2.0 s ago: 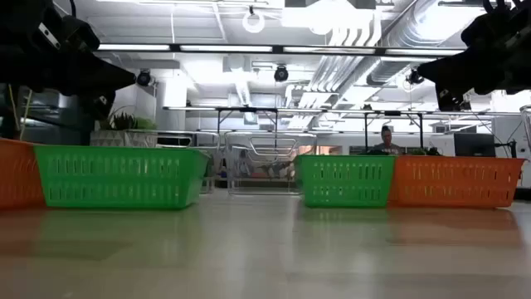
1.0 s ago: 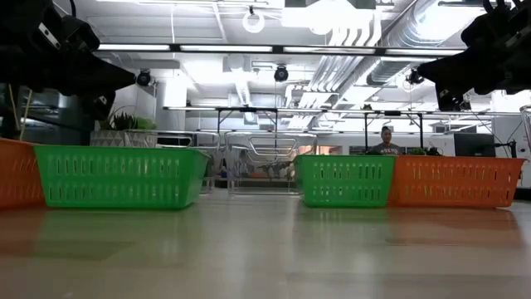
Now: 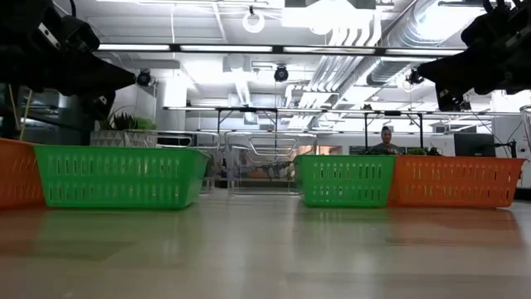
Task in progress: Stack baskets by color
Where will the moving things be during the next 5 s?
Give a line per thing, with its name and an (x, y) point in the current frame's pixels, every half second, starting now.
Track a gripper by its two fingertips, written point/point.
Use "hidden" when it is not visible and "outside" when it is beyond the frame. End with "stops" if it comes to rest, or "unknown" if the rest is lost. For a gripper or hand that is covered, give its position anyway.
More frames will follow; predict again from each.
green plastic basket: hidden hidden hidden hidden hidden hidden hidden hidden hidden (431, 117) (365, 19)
robot's right gripper: (418, 71)/(418, 71) (418, 71)/(418, 71) (418, 48)/(418, 48) outside (381, 24)/(390, 41) (439, 113)/(449, 115) (427, 155)/(427, 151) (433, 176)/(431, 170) (430, 171)/(430, 171) (422, 99)/(422, 99) outside

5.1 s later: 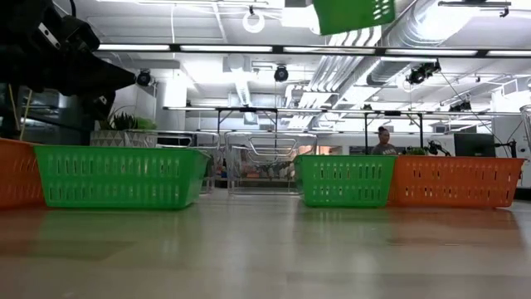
green plastic basket: (352, 0) (345, 61) (337, 120) (340, 135) (341, 149) (340, 165) (341, 174) stops
orange plastic basket: (452, 181) (452, 181) (452, 181) (458, 181) (467, 182) stops
robot's left gripper: (134, 80)/(134, 79) (134, 80)/(134, 79) (134, 80)/(134, 79) (134, 80)/(134, 79) (134, 80)/(134, 79) (134, 80)/(134, 79) (134, 80)/(134, 79) (134, 80)/(134, 79) (142, 41)/(142, 41) (158, 15)/(157, 11) (202, 7)/outside
robot's right gripper: outside (382, 51)/(382, 51) (372, 114)/(372, 114) (381, 136)/(381, 136) (376, 135)/(368, 132) (384, 128)/(360, 118) (418, 61)/(400, 68) (398, 28)/(390, 49) outside/(364, 7) outside outside

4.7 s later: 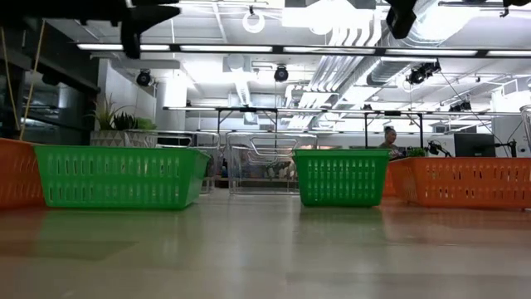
green plastic basket: (121, 177) (121, 177) (121, 177) (121, 177) (121, 177) (121, 177) (121, 177) (183, 103) (250, 38) (282, 76) (314, 115)
robot's left gripper: (182, 9)/(181, 0) (204, 3)/outside outside outside (194, 46)/(194, 30) (166, 147)/(160, 145) (159, 179)/(153, 182) (171, 135)/(171, 135) (253, 60)/(253, 60) (298, 66)/(298, 66) (297, 131)/(297, 131)

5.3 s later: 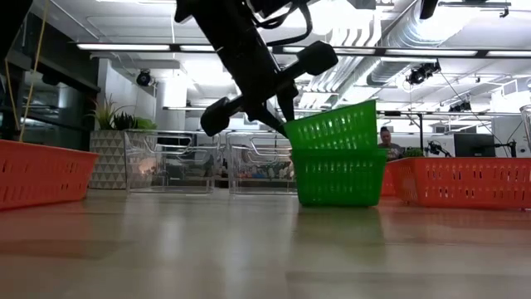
green plastic basket: (333, 138) (318, 141) (306, 149) (304, 157) (304, 166) stops
green plastic basket: (339, 180) (323, 181) (308, 176) (304, 181) stops
green plastic basket: (339, 174) (323, 174) (307, 169) (304, 174) stops
robot's left gripper: (296, 138)/(296, 138) (282, 144)/(282, 144) (279, 150)/(286, 147) (276, 126)/(298, 116) (276, 6)/outside outside outside outside (146, 63)/(157, 42) (68, 140)/(89, 136) (50, 167)/(67, 170)

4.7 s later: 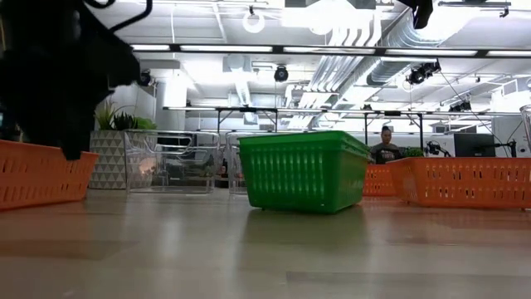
green plastic basket: (304, 166) (304, 166) (304, 166) (304, 166) (304, 166) (304, 166) (304, 166) (298, 166) (293, 166) stops
green plastic basket: (304, 180) (304, 180) (304, 180) (304, 180) (304, 180) (304, 180) (304, 180) (298, 180) (293, 180) stops
green plastic basket: (304, 174) (304, 174) (304, 174) (304, 174) (304, 174) (304, 174) (304, 174) (298, 174) (293, 174) stops
orange plastic basket: (29, 174) (41, 174) (65, 113) (184, 42) (276, 51) (356, 81) (436, 111) (429, 120) (421, 129) (427, 175) (427, 175)
orange plastic basket: (468, 182) (468, 182) (468, 182) (468, 182) (468, 182) (468, 182) (468, 182) (445, 182) (427, 182) stops
robot's left gripper: (51, 160)/(73, 161) (58, 168)/(64, 168) (90, 108)/(90, 108) outside outside (436, 26)/(436, 26) (440, 95)/(440, 95) (415, 119)/(415, 119) (415, 117)/(418, 119) (399, 105)/(409, 110) outside

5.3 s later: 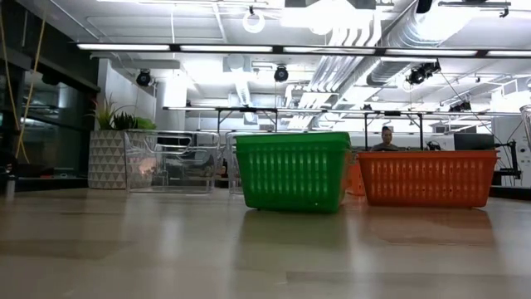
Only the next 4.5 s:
orange plastic basket: (377, 179) (377, 179) (377, 179) (377, 179) (377, 179) (376, 178) (385, 105) (419, 80) (434, 124) (433, 142)
robot's right gripper: outside outside outside/(368, 13) (395, 134)/(412, 136) (393, 172)/(412, 176) (401, 178)/(405, 179) (394, 92)/(394, 92) (432, 81)/(432, 81) (429, 121)/(429, 121) (428, 128)/(428, 128)

